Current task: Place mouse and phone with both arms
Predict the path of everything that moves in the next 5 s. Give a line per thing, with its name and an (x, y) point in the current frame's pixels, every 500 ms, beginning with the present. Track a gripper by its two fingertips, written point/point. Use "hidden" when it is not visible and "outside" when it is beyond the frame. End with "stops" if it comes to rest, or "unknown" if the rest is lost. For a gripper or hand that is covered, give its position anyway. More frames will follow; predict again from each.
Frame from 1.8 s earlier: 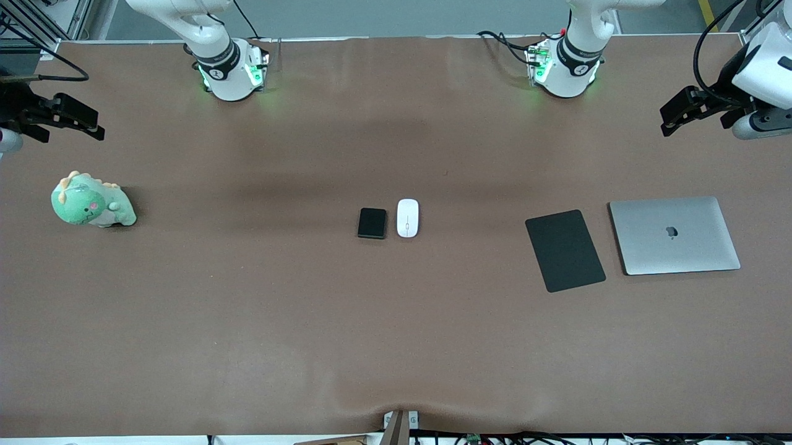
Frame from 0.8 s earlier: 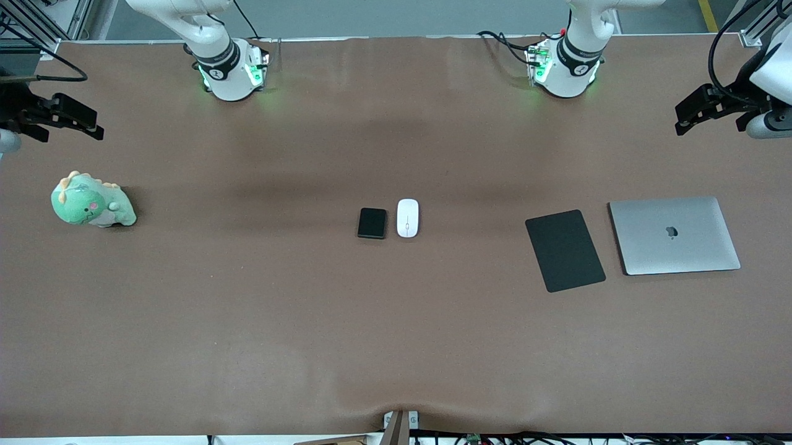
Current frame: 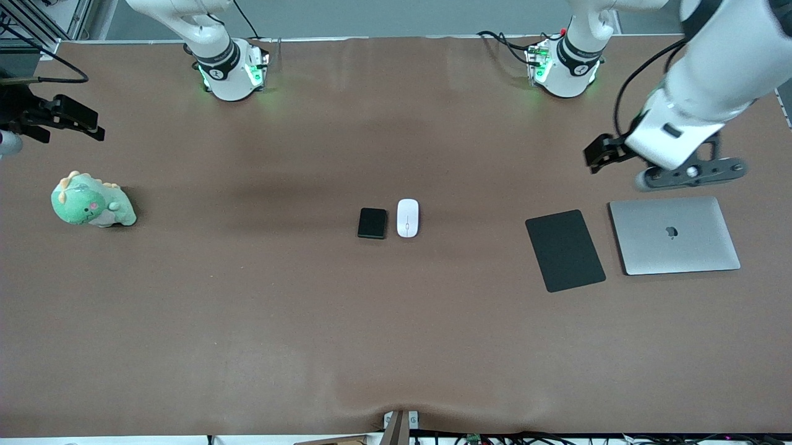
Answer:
robot's left gripper: (593, 170)/(644, 163) (522, 190)/(569, 184) (471, 204)/(514, 201) (429, 220)/(467, 219) (405, 215)/(439, 215) (396, 222)/(428, 223) (392, 222)/(424, 223) (391, 219)/(422, 221) (393, 219)/(424, 221) (399, 221)/(418, 222) (395, 227)/(416, 228)
robot's right gripper: (51, 138)/(102, 136) (55, 141)/(105, 138) (63, 145)/(111, 143) (68, 151)/(116, 148) (73, 157)/(120, 155) (78, 171)/(124, 168) (88, 185)/(133, 182) (98, 190)/(142, 186) (117, 192)/(159, 187) (143, 182)/(182, 182) (167, 175)/(205, 178)

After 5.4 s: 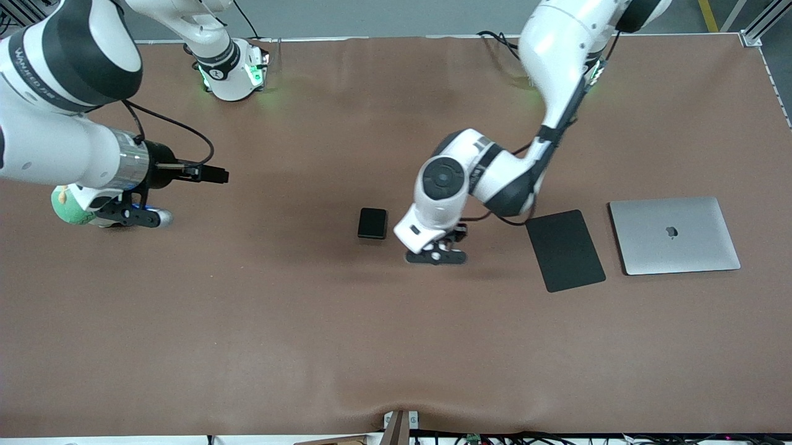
white computer mouse: hidden (510, 250) (554, 256) (565, 261) (560, 252) (560, 250) (562, 250) stops
robot's left gripper: (419, 241)/(442, 241) (499, 262)/(524, 260) (552, 266)/(577, 260) (559, 270)/(579, 263) (554, 259)/(573, 251) (556, 257)/(575, 250) (558, 256)/(577, 250) (551, 260)/(581, 253) (587, 272)/(626, 264) (623, 265)/(669, 257) (649, 219)/(700, 212)
robot's right gripper: (188, 171)/(226, 176) (224, 180)/(262, 188) (256, 191)/(293, 199) (293, 181)/(330, 188) (325, 186)/(361, 191) (338, 196)/(373, 199) (345, 214)/(379, 216) (351, 218)/(383, 219) (354, 217)/(385, 218) stops

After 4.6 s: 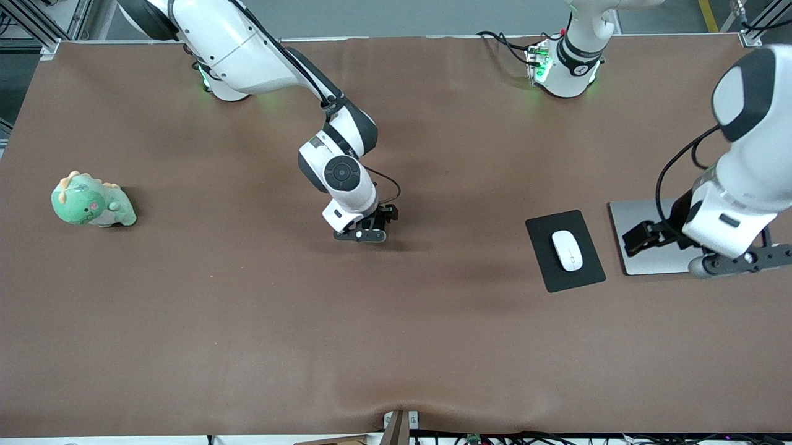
small black phone: (372, 222) (371, 222) (369, 222) (353, 224) (323, 226) (286, 222) (255, 215) (233, 209) (214, 207) (196, 205) (180, 204)
robot's left gripper: (629, 254)/(677, 247) (652, 216)/(704, 208) (656, 202)/(708, 193) (664, 193)/(716, 184) (688, 190)/(743, 182) (668, 165)/(722, 159) (668, 150)/(720, 147) (652, 149)/(705, 148) stops
robot's right gripper: (356, 218)/(387, 219) (358, 222)/(388, 223) (361, 223)/(386, 224) (342, 221)/(368, 224) (310, 218)/(339, 223) (273, 215)/(302, 219) (240, 206)/(269, 211) (216, 204)/(245, 208) (204, 201)/(232, 204) (180, 204)/(207, 205) (166, 205)/(191, 203)

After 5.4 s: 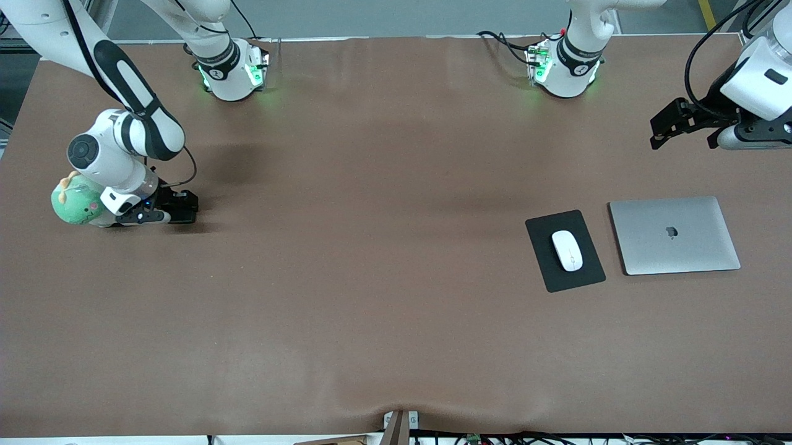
robot's right gripper: (170, 210)/(194, 208) (164, 211)/(193, 209) (143, 207)/(174, 205) (119, 205)/(153, 202) (92, 203)/(131, 197) (63, 198)/(105, 193) (45, 173)/(93, 164) (29, 150)/(80, 139) (38, 141)/(87, 130) (44, 120)/(94, 112) (43, 121)/(93, 112)

